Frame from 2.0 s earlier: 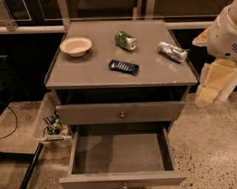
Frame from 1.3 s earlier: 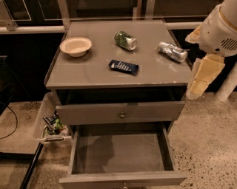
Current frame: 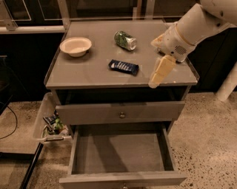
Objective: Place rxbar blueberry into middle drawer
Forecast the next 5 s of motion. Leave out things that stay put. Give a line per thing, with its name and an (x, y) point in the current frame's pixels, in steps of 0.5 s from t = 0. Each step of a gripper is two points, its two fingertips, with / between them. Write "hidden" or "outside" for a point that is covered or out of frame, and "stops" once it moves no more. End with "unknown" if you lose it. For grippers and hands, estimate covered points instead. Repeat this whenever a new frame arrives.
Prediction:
robot gripper: (152, 86)/(151, 43) (145, 85)/(145, 42) (134, 79)/(134, 39) (127, 79)/(130, 43) (123, 79)/(128, 47) (121, 79)/(128, 48) (122, 80)/(130, 49) (122, 78)/(129, 53) (122, 77)/(126, 59) (121, 75)/(123, 63) (121, 75)/(123, 63)

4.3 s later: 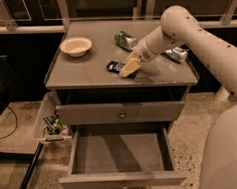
dark blue snack bar: (122, 69) (122, 69) (123, 70) (127, 72) (135, 77) (144, 96) (149, 120) (147, 124) (143, 136) (141, 145) (141, 147)
robot gripper: (121, 75)/(123, 63) (121, 75)/(123, 63) (123, 75)/(125, 63) (128, 78)/(129, 65) (136, 85)/(137, 69) (144, 105)/(146, 88) (147, 127)/(150, 112) (145, 131)/(149, 116) (142, 142)/(146, 129) (140, 151)/(144, 140) (140, 153)/(143, 142)

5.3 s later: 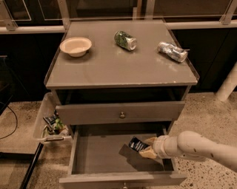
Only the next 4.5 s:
dark blue snack bar: (141, 147) (139, 144) (137, 144) (134, 146) (133, 147) (133, 147) stops
robot gripper: (140, 153)/(144, 142) (138, 150)/(141, 139) (135, 150)/(139, 139) (133, 152)/(136, 141) (132, 152)/(135, 141) (132, 153)/(135, 141) (132, 154)/(136, 139) (134, 162)/(141, 132) (139, 164)/(146, 130) (151, 168)/(156, 128)

